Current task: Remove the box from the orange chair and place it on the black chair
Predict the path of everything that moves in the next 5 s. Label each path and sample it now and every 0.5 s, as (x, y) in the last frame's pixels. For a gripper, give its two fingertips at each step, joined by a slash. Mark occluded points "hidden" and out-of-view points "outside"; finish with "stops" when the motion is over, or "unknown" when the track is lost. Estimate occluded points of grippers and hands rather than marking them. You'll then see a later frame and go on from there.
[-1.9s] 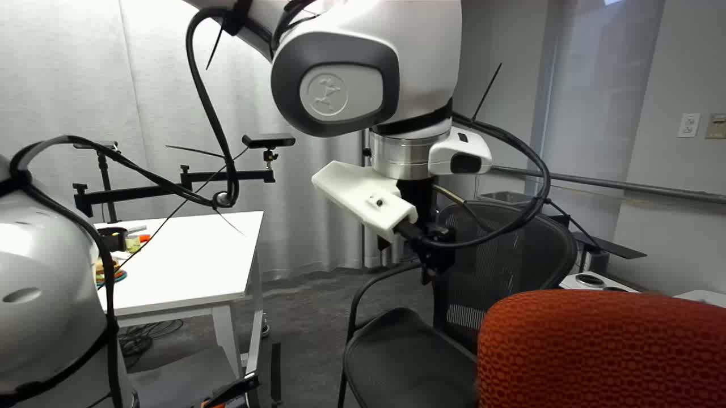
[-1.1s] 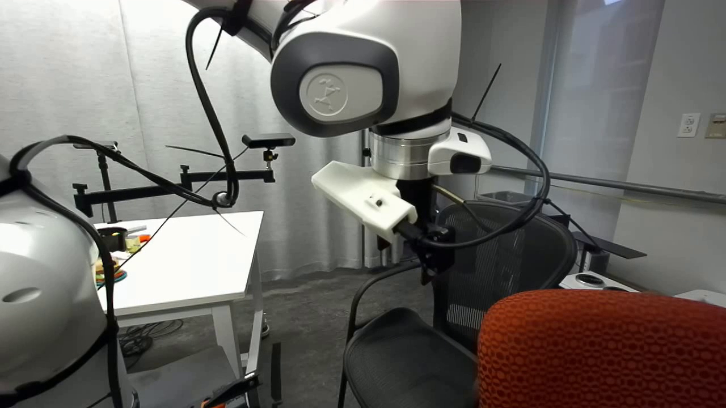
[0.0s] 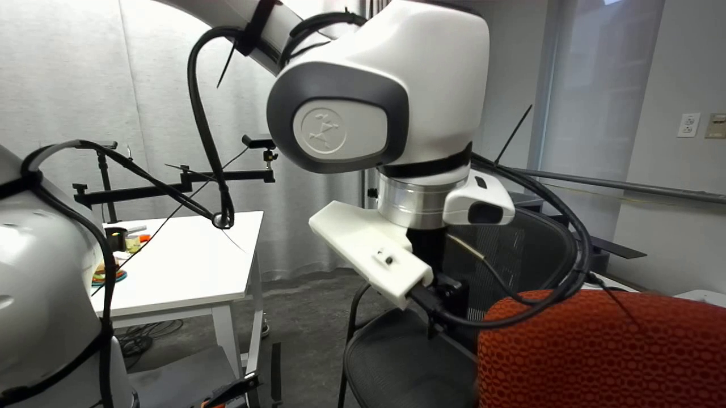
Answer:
orange chair: (604, 352) (604, 352) (604, 352) (604, 352) (604, 352) (607, 352) (613, 352) (619, 352) (632, 352) (641, 354) (648, 354)
gripper: (432, 331)/(386, 292) outside/(393, 373) outside outside outside outside (514, 377)/(513, 377) (513, 315)/(512, 315) (457, 355)/(457, 355) (452, 380)/(441, 379) outside

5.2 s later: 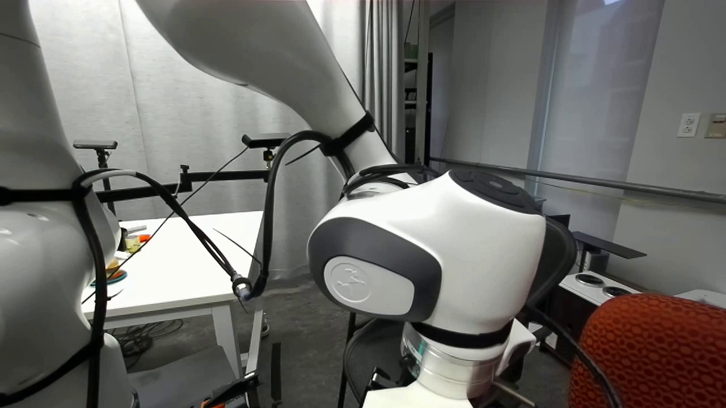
gripper: outside outside outside outside outside outside outside outside outside outside (531, 389)/(529, 389)

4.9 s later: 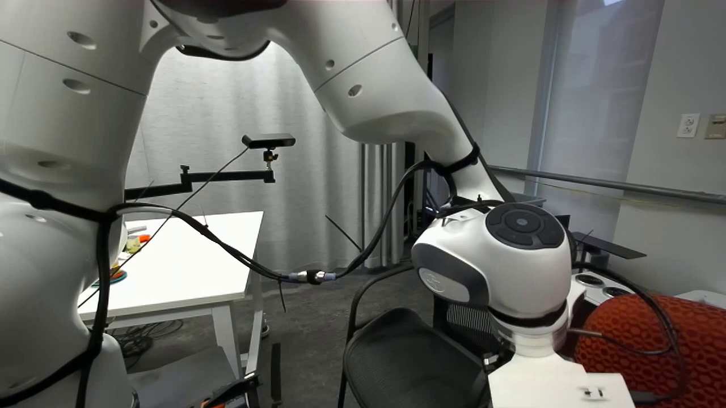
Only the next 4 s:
brown cardboard box: hidden hidden (445, 369) (381, 374) (393, 358) (410, 341) (415, 341) (419, 343) (423, 345)
gripper: (529, 394)/(526, 394) outside (387, 353)/(385, 353) (364, 319)/(362, 319) (376, 300)/(375, 300) (386, 283)/(384, 284) (409, 244)/(407, 244) (420, 250)/(404, 257) (434, 261)/(402, 275)

